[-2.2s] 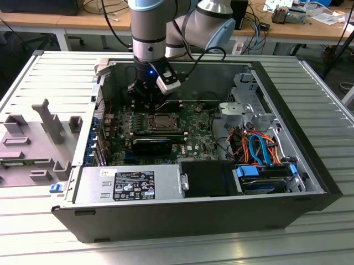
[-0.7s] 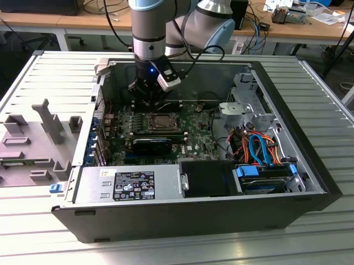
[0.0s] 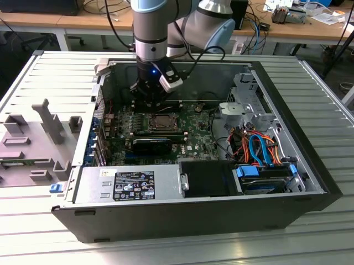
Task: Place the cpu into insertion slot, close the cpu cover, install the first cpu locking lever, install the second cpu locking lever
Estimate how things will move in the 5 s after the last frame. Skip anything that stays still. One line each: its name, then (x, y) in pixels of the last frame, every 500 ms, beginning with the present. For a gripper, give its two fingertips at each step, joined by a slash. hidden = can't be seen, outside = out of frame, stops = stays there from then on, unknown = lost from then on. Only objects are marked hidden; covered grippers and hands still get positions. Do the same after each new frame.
gripper: (154, 113)/(154, 113) (157, 113)/(156, 113) (160, 113)/(160, 113) (162, 114)/(162, 114) (170, 114)/(170, 114) (171, 112)/(170, 112) (171, 111)/(171, 111) (171, 109)/(171, 109) (171, 112)/(171, 112) (172, 117)/(172, 117) (172, 121)/(172, 121)

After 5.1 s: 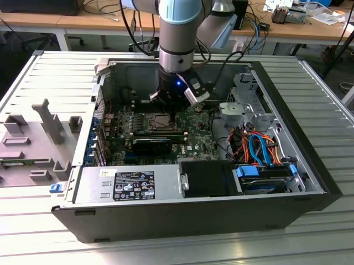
gripper: (172, 121)/(172, 121) (172, 119)/(172, 119) (173, 114)/(172, 114) (173, 114)/(172, 114) (173, 114)/(172, 114) (173, 114)/(172, 114) (173, 116)/(173, 116) (175, 119)/(175, 119) (176, 124)/(176, 124) (178, 129)/(178, 129) (176, 131)/(176, 131)

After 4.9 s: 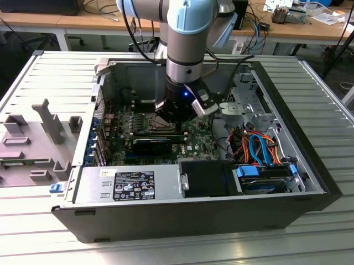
gripper: (177, 131)/(177, 131) (171, 131)/(171, 131) (165, 131)/(165, 131) (158, 132)/(158, 132) (155, 133)/(155, 133) (152, 133)/(151, 133) (148, 133)/(148, 133) (147, 133)/(147, 133) (147, 132)/(147, 132) stops

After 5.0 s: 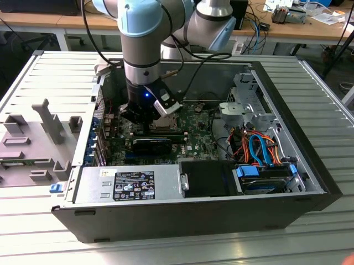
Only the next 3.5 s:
gripper: (147, 130)/(147, 130) (147, 131)/(147, 131) (147, 129)/(147, 129) (155, 129)/(155, 129) (162, 129)/(162, 129) (166, 129)/(166, 129) (167, 123)/(167, 123) (168, 118)/(167, 118)

